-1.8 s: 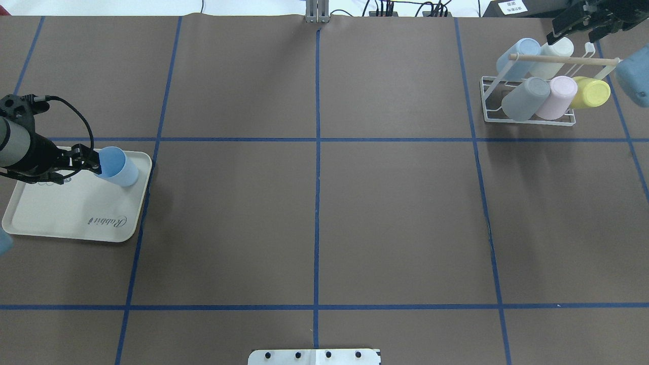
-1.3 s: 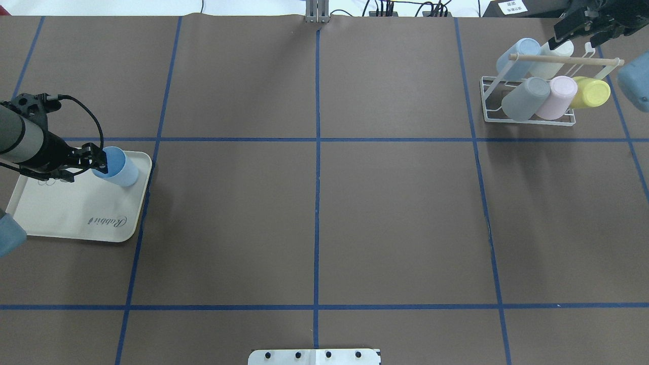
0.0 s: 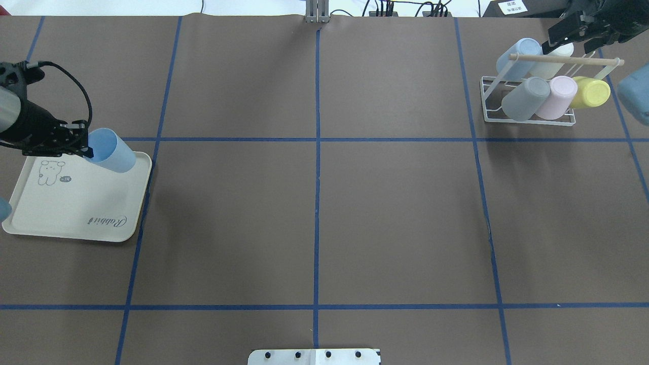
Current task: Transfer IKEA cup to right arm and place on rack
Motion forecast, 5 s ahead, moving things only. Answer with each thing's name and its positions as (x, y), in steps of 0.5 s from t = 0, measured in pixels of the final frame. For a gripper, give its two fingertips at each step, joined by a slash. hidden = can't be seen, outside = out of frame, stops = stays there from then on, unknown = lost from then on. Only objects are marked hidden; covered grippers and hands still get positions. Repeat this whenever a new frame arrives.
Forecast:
light blue cup: (111, 150) (149, 118) (233, 121) (271, 121) (285, 111) (280, 91) (276, 87) (277, 87) (281, 89) (287, 93) (291, 97)
robot's left gripper: (91, 153)/(92, 153) (129, 120)/(130, 120) (214, 133)/(215, 132) (251, 136)/(252, 135) (265, 129)/(265, 128) (262, 115)/(262, 114) (256, 114)/(256, 112) (255, 116)/(255, 114) (267, 123)/(267, 121) (270, 125)/(270, 123) (273, 128)/(273, 126)
robot's right gripper: (544, 52)/(583, 51) (506, 73)/(545, 77) (471, 79)/(505, 91) (444, 83)/(472, 102) (436, 80)/(454, 107) (417, 80)/(423, 112) (372, 81)/(373, 117) (340, 73)/(342, 111) (329, 68)/(327, 106) (321, 71)/(319, 109) (315, 80)/(314, 117)

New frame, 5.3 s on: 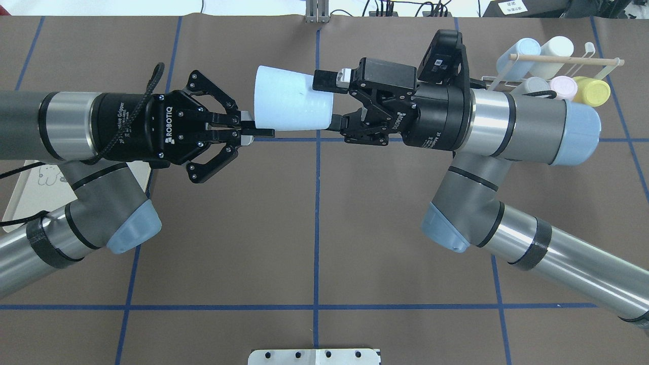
light blue cup: (293, 99) (294, 100) (294, 100) (294, 99) (306, 91) (366, 80) (446, 38) (533, 13) (602, 8) (614, 10) (617, 12)
robot's left gripper: (276, 131)/(276, 129) (277, 131)/(277, 130) (277, 132)/(277, 130) (275, 142)/(275, 119) (244, 150)/(240, 77) (199, 141)/(199, 82) (125, 105)/(134, 67) (54, 78)/(73, 55) (2, 71)/(30, 58) outside outside
robot's right gripper: (314, 82)/(313, 118) (308, 88)/(308, 119) (305, 91)/(305, 118) (306, 91)/(306, 118) (316, 85)/(314, 111) (375, 72)/(376, 91) (451, 31)/(460, 47) (534, 0)/(548, 14) outside (634, 15)/outside (630, 1)/outside

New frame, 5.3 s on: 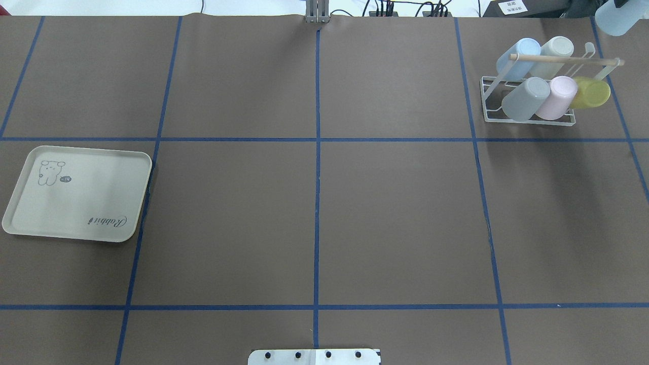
light blue cup: (620, 14) (615, 26) (610, 29) (603, 33) (598, 39) (593, 46) (587, 53) (579, 60) stops
robot's right gripper: (616, 6)/(645, 5) (606, 22)/(634, 21) (602, 23)/(629, 22) (593, 28)/(620, 27) (588, 33)/(615, 32) (583, 42)/(609, 40) (580, 47)/(607, 45) (579, 43)/(616, 40) (611, 32)/(648, 31) outside outside

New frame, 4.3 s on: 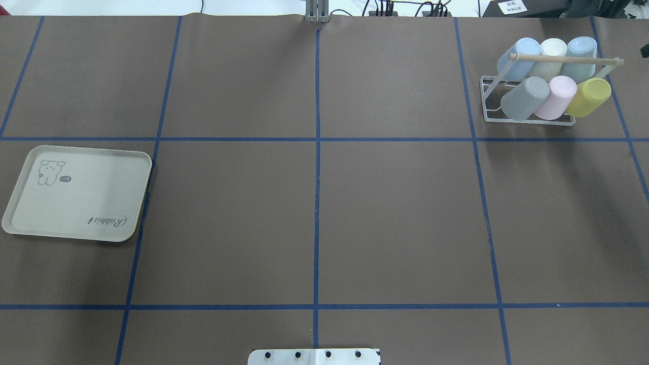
robot's right gripper: (642, 54)/outside outside outside outside outside outside outside outside outside outside outside

